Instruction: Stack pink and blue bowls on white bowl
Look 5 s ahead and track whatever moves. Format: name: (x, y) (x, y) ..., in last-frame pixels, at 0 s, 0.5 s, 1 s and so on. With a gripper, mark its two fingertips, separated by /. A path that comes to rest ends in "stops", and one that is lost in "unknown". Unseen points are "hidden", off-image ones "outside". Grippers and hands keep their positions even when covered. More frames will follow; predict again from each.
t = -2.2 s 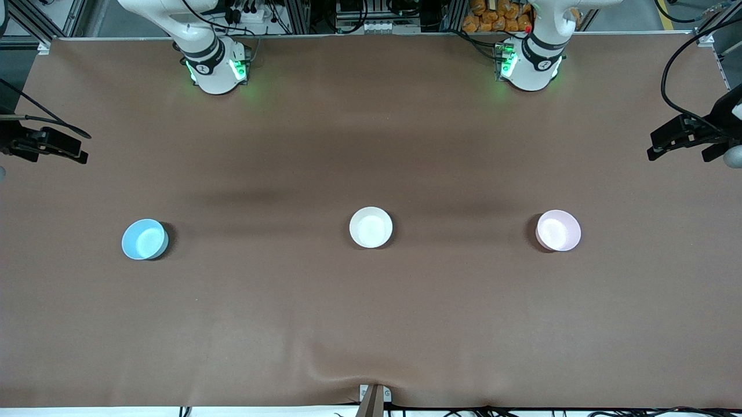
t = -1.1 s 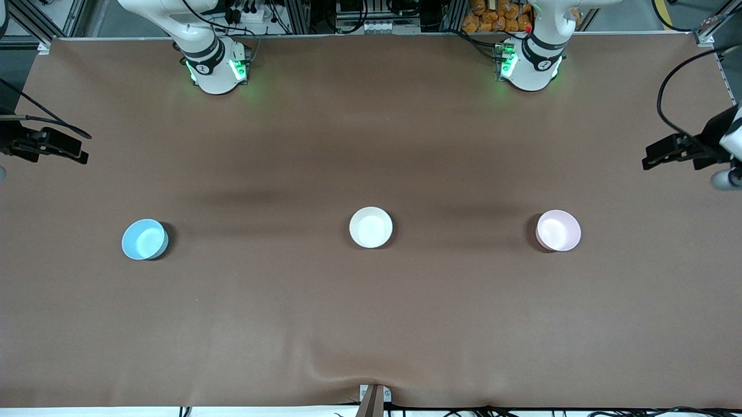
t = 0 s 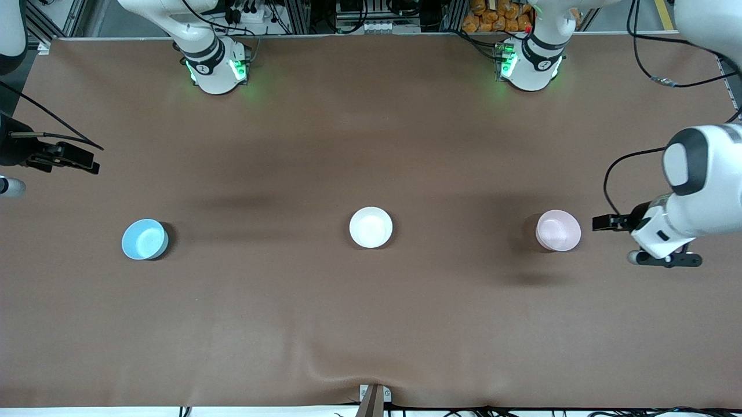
pink bowl: (558, 231) (558, 231) (558, 231) (559, 231) (541, 236) (513, 245) (459, 236) (404, 226) (368, 220) stops
blue bowl: (145, 240) (145, 240) (145, 240) (145, 240) (145, 240) (145, 240) (145, 240) (145, 240) (146, 238) (150, 232) (153, 226)
robot's left gripper: (595, 227)/(631, 228) (578, 233)/(611, 233) (566, 231)/(593, 232) (573, 232)/(580, 232) (576, 237)/(577, 237) (537, 246)/(538, 246) (455, 226)/(455, 226) (400, 214)/(401, 213) (387, 216)/(388, 215) (389, 221)/(390, 221) (389, 222)/(390, 222)
robot's right gripper: (52, 168)/(96, 169) (48, 168)/(91, 170) (31, 164)/(73, 169) (35, 166)/(77, 170) (55, 191)/(94, 197) (69, 209)/(103, 214) (94, 218)/(125, 224) (112, 230)/(139, 236) (124, 233)/(136, 236) (126, 235)/(127, 236) (115, 231)/(116, 231)

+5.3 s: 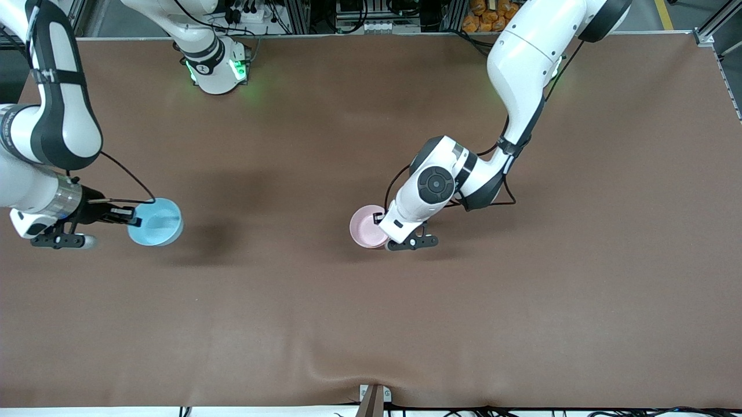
blue bowl: (155, 222) (204, 218) (255, 217) (308, 213) (348, 212) (364, 217) (368, 223) stops
robot's left gripper: (386, 224)/(393, 223) (382, 232)/(410, 229) (427, 245)/(461, 240) (504, 257)/(542, 258) (572, 230)/(615, 236) (618, 181)/(667, 183) (649, 150)/(701, 149) (657, 140)/(709, 138) (652, 142)/(703, 141) (649, 143)/(699, 141) (646, 144)/(695, 142)
robot's right gripper: (137, 223)/(139, 223) (184, 216)/(186, 217) (238, 212)/(239, 213) (300, 208)/(301, 209) (334, 204)/(335, 205) (350, 209)/(351, 209) (353, 215)/(354, 216) (348, 215)/(360, 222) (281, 228)/(307, 241) (190, 226)/(219, 235) (128, 206)/(160, 211)

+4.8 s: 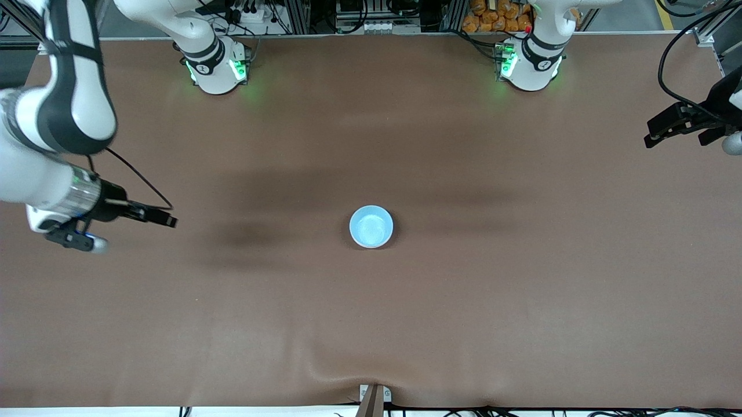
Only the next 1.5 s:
robot's right gripper: (145, 216)/(174, 223) (98, 176)/(137, 179) (63, 153)/(106, 153) (60, 152)/(104, 152)

